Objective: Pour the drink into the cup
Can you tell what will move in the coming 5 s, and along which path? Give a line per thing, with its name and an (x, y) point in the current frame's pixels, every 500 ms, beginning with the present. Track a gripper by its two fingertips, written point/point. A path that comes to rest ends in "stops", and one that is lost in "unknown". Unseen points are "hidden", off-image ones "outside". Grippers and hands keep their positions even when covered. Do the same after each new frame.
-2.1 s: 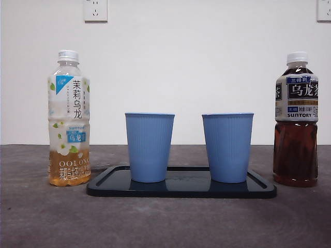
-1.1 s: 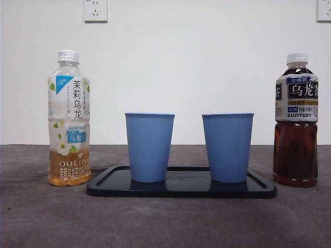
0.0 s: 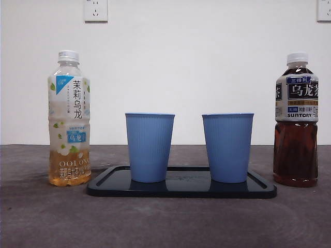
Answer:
dark oolong tea bottle: (296, 120) (296, 120) (296, 120) (296, 120) (296, 120) (296, 120) (298, 120) (309, 118) (308, 99) (304, 74) (297, 80)
left gripper: outside (22, 7)/(52, 0) (21, 8)/(52, 0) (21, 11)/(52, 0) (22, 12)/(53, 0) (22, 12)/(53, 0) (22, 13)/(53, 0) (21, 15)/(52, 0) (18, 21)/(51, 0) (14, 29)/(49, 0) (13, 30)/(49, 0)
right gripper: outside outside outside (293, 63)/(330, 78) (276, 96)/(319, 106) (265, 104)/(305, 112) (271, 108)/(298, 113) (281, 109)/(305, 112) (285, 102)/(305, 100) (287, 91)/(302, 85) (288, 104)/(296, 95)

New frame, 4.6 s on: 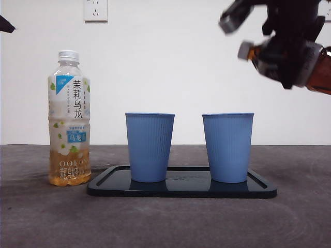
dark oolong tea bottle: (303, 68) (295, 83) (298, 79) (301, 72) (301, 70) (303, 92) (300, 114) (298, 119) stops
left gripper: (13, 30)/(49, 0) (13, 30)/(49, 0) (15, 30)/(50, 0) (16, 30)/(51, 0) (17, 34)/(51, 0) (17, 35)/(52, 0) (17, 36)/(52, 0) (11, 42)/(49, 6) (3, 51)/(46, 14) (21, 109)/(68, 92) (54, 122)/(94, 114)
right gripper: (288, 88)/(301, 82) (288, 109)/(294, 99) (294, 105)/(299, 95) (300, 99)/(304, 89) (279, 79)/(297, 73) (274, 85)/(298, 85) (273, 103)/(298, 106) (273, 90)/(308, 92) (273, 69)/(320, 71) outside outside

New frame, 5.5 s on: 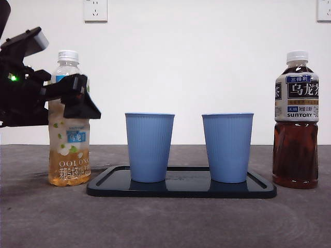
light jasmine oolong tea bottle: (69, 119) (68, 119) (54, 103) (50, 80) (61, 70) (69, 77) (67, 86) (64, 89) (66, 89) (68, 85) (65, 83)
left gripper: (61, 123)/(100, 116) (65, 122)/(92, 119) (51, 108)/(79, 106) (46, 84)/(72, 88) (58, 76)/(80, 83) (67, 87)/(83, 95) (66, 97)/(76, 107) (67, 101)/(69, 111) (70, 102)/(69, 112) (71, 100)/(72, 109) (69, 96)/(75, 106)

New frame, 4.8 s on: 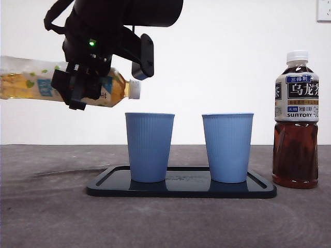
light jasmine oolong tea bottle: (66, 83) (64, 81) (59, 55) (56, 73) (58, 96) (61, 115) (62, 118) stops
left gripper: (71, 99)/(72, 109) (65, 90)/(79, 99) (57, 56)/(83, 64) (51, 76)/(80, 79) (53, 99)/(80, 100) (54, 117)/(84, 117) (50, 120)/(88, 120) (34, 100)/(85, 97) (20, 41)/(74, 27) outside outside

